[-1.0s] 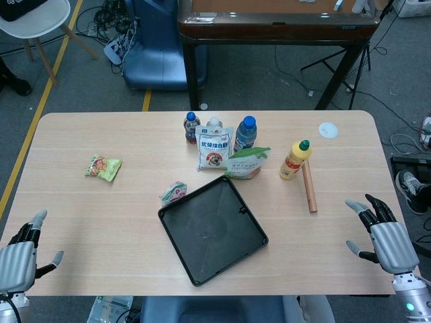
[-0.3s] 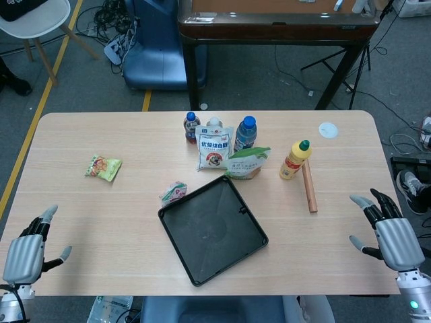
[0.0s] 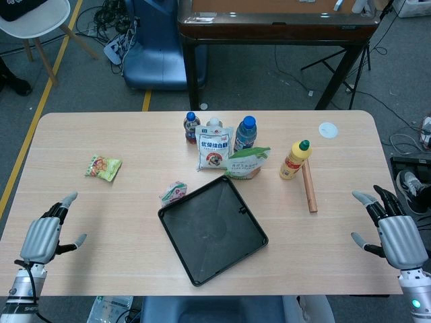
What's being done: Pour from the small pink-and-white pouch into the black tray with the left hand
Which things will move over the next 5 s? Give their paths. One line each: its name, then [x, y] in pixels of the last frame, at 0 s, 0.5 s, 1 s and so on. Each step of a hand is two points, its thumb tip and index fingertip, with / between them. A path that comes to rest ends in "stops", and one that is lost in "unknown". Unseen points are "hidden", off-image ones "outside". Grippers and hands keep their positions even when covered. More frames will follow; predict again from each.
small pink-and-white pouch: [173, 194] [173, 194] [173, 194] [173, 194] [173, 194] [174, 194] [174, 193] [172, 190] [168, 185] [172, 201] [169, 206]
left hand: [85, 235]/[76, 193] [126, 215]/[127, 174] [154, 209]/[157, 172] [165, 206]/[169, 166] [170, 205]/[174, 168] [170, 204]/[176, 170] [170, 203]/[178, 175] [167, 199]/[175, 180] [162, 194]/[172, 174] [164, 203]/[175, 184] [162, 205]/[173, 188]
right hand: [353, 234]/[353, 192] [357, 235]/[358, 192] [360, 236]/[362, 194] [361, 236]/[364, 194] [366, 238]/[370, 195] [367, 238]/[371, 196] [368, 238]/[373, 196] [366, 237]/[371, 195] [362, 236]/[365, 194] [362, 238]/[366, 196] [364, 239]/[368, 197]

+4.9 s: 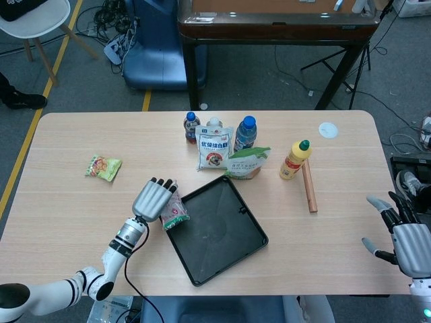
small pink-and-white pouch: [170, 206] [166, 206] [160, 204] [158, 203] [160, 203] [164, 202] [166, 196] [167, 194] [169, 196] stops
left hand: [162, 205]/[174, 188] [159, 205]/[172, 190] [157, 204]/[171, 191] [156, 203]/[170, 191] [156, 203]/[170, 189] [158, 203]/[169, 186] [159, 202]/[168, 183] [161, 203]/[170, 183] [164, 205]/[172, 179] [163, 205]/[172, 171] [162, 207]/[168, 169]

